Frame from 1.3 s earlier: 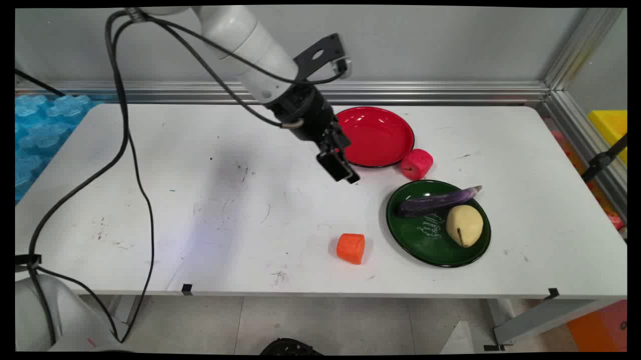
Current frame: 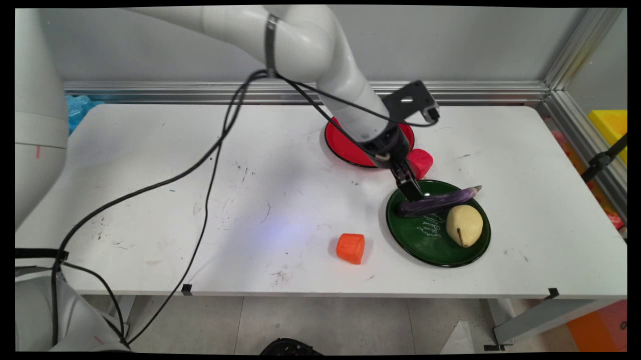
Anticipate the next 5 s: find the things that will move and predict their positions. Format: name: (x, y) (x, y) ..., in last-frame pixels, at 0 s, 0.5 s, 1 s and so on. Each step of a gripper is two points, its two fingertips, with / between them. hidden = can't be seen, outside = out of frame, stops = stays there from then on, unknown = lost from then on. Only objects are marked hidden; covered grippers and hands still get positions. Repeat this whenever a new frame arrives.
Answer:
purple eggplant: (437, 202) (437, 202) (438, 201) (436, 193) (433, 181) (414, 169) (374, 160) (341, 162) (334, 173) (329, 182) (329, 189)
robot gripper: (419, 199)/(408, 194) (423, 212)/(413, 201) (422, 213)/(414, 201) (417, 204)/(411, 194) (414, 192)/(408, 183) (395, 180)/(389, 171) (354, 172)/(349, 162) (321, 172)/(317, 162) (314, 183)/(310, 173) (311, 194)/(305, 185) (314, 204)/(301, 198)

